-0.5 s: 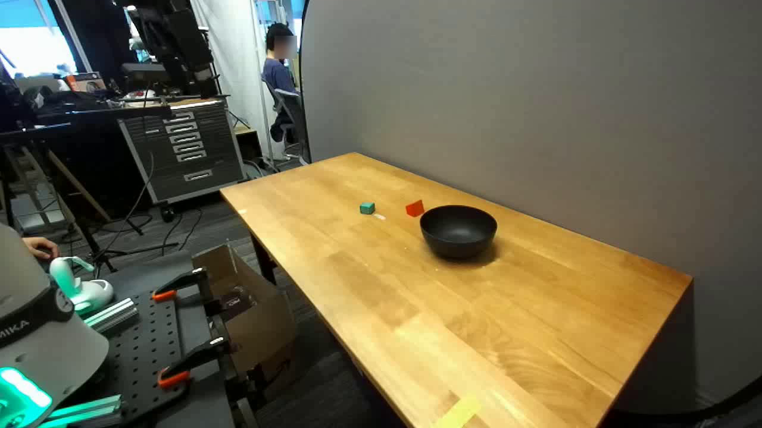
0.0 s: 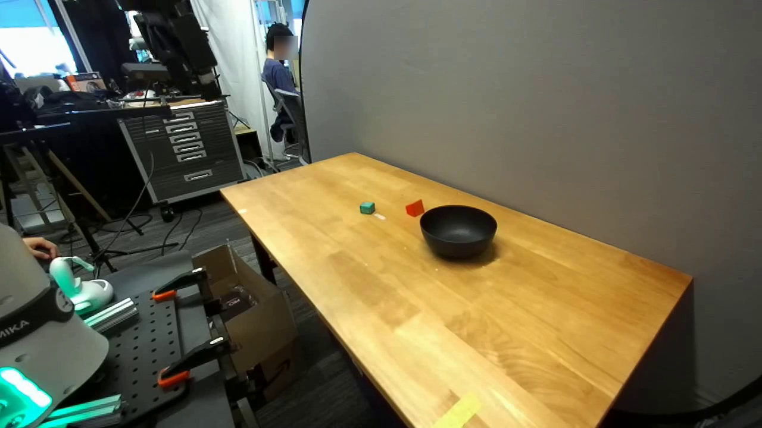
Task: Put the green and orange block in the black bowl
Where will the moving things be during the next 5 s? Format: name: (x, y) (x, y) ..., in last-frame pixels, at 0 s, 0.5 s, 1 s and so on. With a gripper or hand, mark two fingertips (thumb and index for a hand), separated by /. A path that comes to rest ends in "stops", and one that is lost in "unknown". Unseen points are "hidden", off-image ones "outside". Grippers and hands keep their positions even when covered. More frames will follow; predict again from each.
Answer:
green block: (367, 208) (367, 208) (367, 208) (367, 208) (367, 208) (369, 205) (382, 190) (395, 175) (410, 173) (430, 207) (449, 236)
white VR controller: hidden hidden hidden (18, 101) (39, 117) (42, 124) hidden hidden hidden hidden (3, 150)
human hand on the left: outside outside outside (32, 95)/(41, 98) (52, 112)/(62, 112) (56, 120)/(65, 120) outside outside outside outside (13, 151)/(26, 157)
gripper: (215, 99)/(189, 91) (272, 143)/(243, 139) (311, 168)/(279, 164) (345, 179)/(315, 176) (377, 192)/(348, 191) (386, 205)/(358, 203) (379, 209)/(366, 207) (389, 189)/(377, 188) (424, 159)/(411, 163) (439, 179)/(427, 184) (448, 200)/(427, 206)

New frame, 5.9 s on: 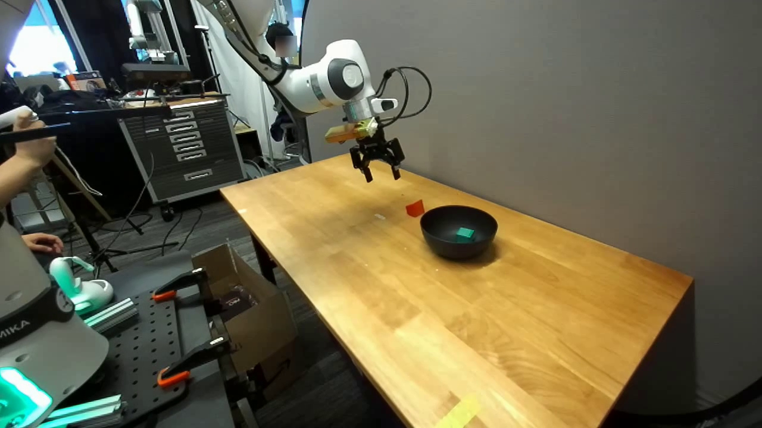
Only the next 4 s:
orange block: (414, 208) (414, 208) (414, 208) (414, 208) (420, 186) (430, 183) (455, 227) (461, 239) (461, 239)
white VR controller: (14, 119) (40, 126) (53, 130) (33, 129) hidden hidden hidden hidden hidden
human hand on the left: (24, 114)/(33, 115) (51, 128)/(63, 126) (62, 136)/(75, 133) (38, 135)/(53, 135) outside outside outside outside outside
gripper: (397, 178)/(371, 181) (407, 193)/(381, 196) (419, 201)/(392, 205) (423, 208)/(407, 210) (425, 189)/(415, 192) (445, 166)/(435, 172) (443, 201)/(425, 208) (411, 204)/(385, 206) (346, 172)/(321, 164)

